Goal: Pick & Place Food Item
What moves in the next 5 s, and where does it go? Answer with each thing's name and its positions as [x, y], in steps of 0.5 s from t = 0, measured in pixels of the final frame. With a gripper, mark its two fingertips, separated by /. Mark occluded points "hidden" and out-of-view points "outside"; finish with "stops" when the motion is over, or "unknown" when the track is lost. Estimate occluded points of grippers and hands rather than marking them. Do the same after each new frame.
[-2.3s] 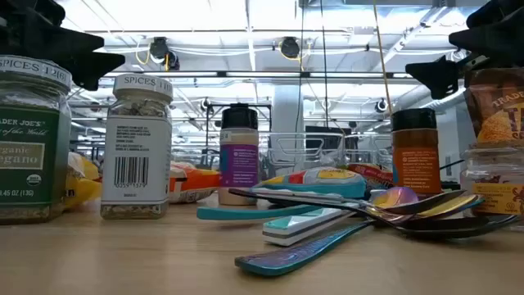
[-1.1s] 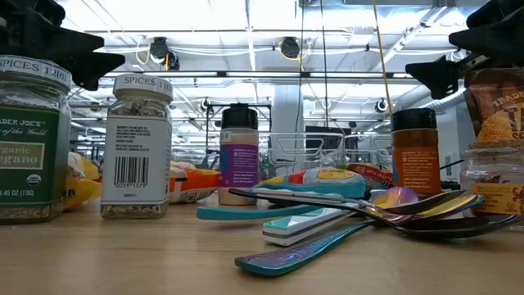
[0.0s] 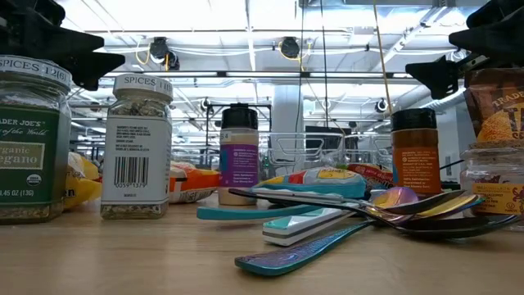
red and green snack bag: [385, 180] [385, 180] [385, 180] [385, 180] [385, 180] [385, 180] [385, 180] [385, 180] [387, 180] [395, 176] [382, 135]
robot's right gripper: [449, 69]/[407, 92] [449, 69]/[407, 92] [449, 69]/[407, 92] [448, 44]/[406, 75] [425, 12]/[400, 59] [406, 39]/[398, 78] [383, 100]/[379, 114] [388, 150]/[378, 147] [405, 182]/[394, 174] [401, 172]/[396, 169] [391, 126]/[389, 128]

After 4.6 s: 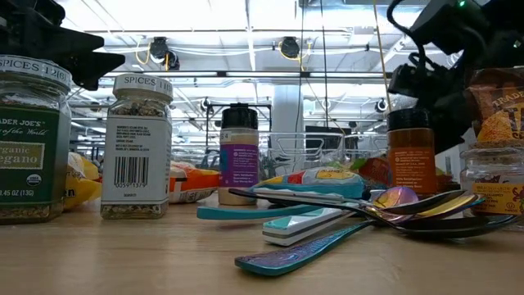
red and green snack bag: [396, 175] [378, 125] [370, 113] [361, 102] [363, 126] [368, 160] [366, 172] [364, 177] stops
robot's right gripper: [399, 165]/[395, 164] [390, 116]/[388, 118] [371, 63]/[372, 66] [367, 85]/[370, 86] [365, 138]/[368, 138] [359, 149]/[365, 149] [349, 129]/[362, 129] [345, 41]/[340, 60] [321, 93]/[312, 101] [329, 167]/[318, 164] [330, 172]/[323, 170]

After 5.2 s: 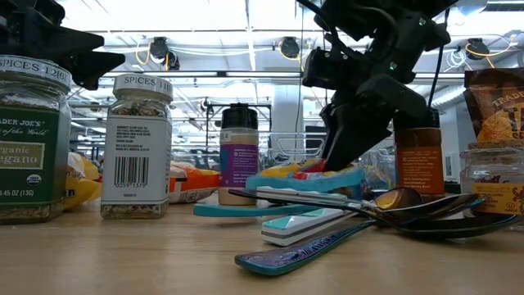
light blue snack bag: [308, 181] [309, 181] [309, 181] [309, 179] [313, 166] [323, 116] [338, 61] [368, 126] [377, 157] [376, 171] [376, 172]
orange spice bottle with black cap: [418, 157] [418, 157] [418, 157] [425, 157] [431, 157] stops
robot's right gripper: [328, 172]/[324, 170] [321, 117]/[320, 118] [332, 127]/[323, 131] [338, 175]/[327, 173] [332, 167]/[330, 166] [328, 86]/[327, 86] [348, 48]/[348, 48] [367, 120]/[367, 120] [373, 146]/[375, 146] [354, 83]/[362, 95] outside/[383, 11]

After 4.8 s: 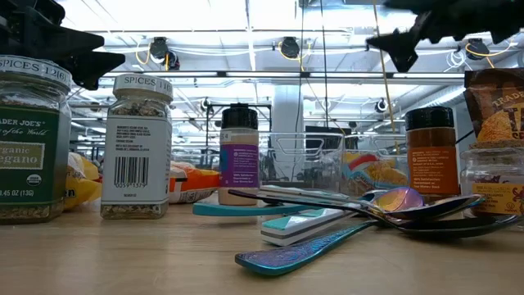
red and yellow snack bag: hidden hidden hidden hidden hidden hidden hidden [151, 58] [242, 33] [288, 55] [287, 56]
robot's left gripper: [125, 57]/[103, 40] [123, 28]/[101, 4] [135, 38]/[119, 10] [85, 108]/[74, 91] [49, 162]/[44, 163] [44, 170]/[41, 171] [74, 122]/[74, 122] [168, 25]/[169, 25] [260, 25]/[260, 25] [288, 43]/[288, 43] [287, 43]/[287, 43]
robot's right gripper: [387, 3]/[369, 37] outside outside outside/[377, 11] outside/[373, 13] outside/[373, 13] outside/[373, 13] outside/[372, 14] [356, 29]/[358, 48] [329, 31]/[332, 50] [300, 30]/[308, 45]

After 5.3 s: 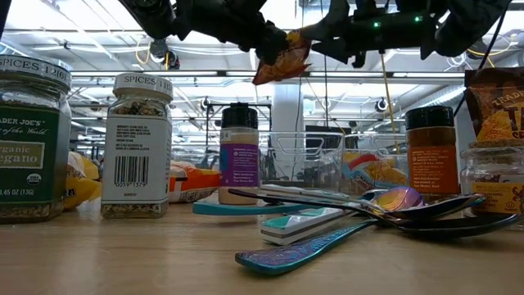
red and yellow snack bag: [286, 57] [286, 59] [290, 61] [320, 85] [354, 126] [352, 149] [359, 159] [359, 166] stops
robot's left gripper: [287, 43]/[288, 43] [287, 43]/[288, 44] [284, 43]/[289, 45] [242, 30]/[257, 32] [227, 45]/[241, 41] [227, 49]/[241, 46] [226, 50]/[241, 46] [227, 54]/[241, 49] [200, 99]/[201, 87] [160, 148]/[158, 143] [152, 173]/[149, 172]
robot's right gripper: [302, 34]/[312, 47] [305, 34]/[311, 42] [307, 36]/[307, 36] [331, 50]/[331, 50] [350, 102]/[350, 102] [357, 130]/[358, 130] [367, 134]/[377, 131] [349, 90]/[359, 91] [348, 44]/[342, 56] [347, 24]/[339, 39] [347, 24]/[340, 39]

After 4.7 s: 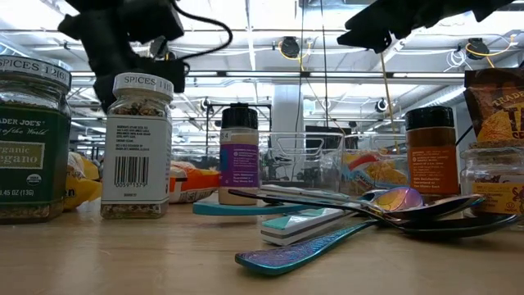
orange snack bag: [174, 183] [170, 180] [148, 165] [184, 70] [226, 36] [260, 19] [260, 20] [266, 24] [296, 44] [342, 83] [367, 120]
robot's left gripper: [154, 165]/[152, 163] [151, 169]/[149, 168] [146, 137]/[146, 137] [179, 46]/[179, 46] outside outside outside outside [246, 6]/[261, 2] [246, 24]/[263, 24] [245, 26]/[263, 26]
robot's right gripper: [347, 24]/[340, 39] [347, 25]/[340, 39] [347, 25]/[340, 40] [347, 25]/[340, 40] [337, 29]/[335, 44] [293, 20]/[299, 40] [290, 10]/[295, 28] [292, 18]/[293, 19] [310, 19]/[310, 20] [359, 55]/[359, 55] [375, 93]/[375, 93]

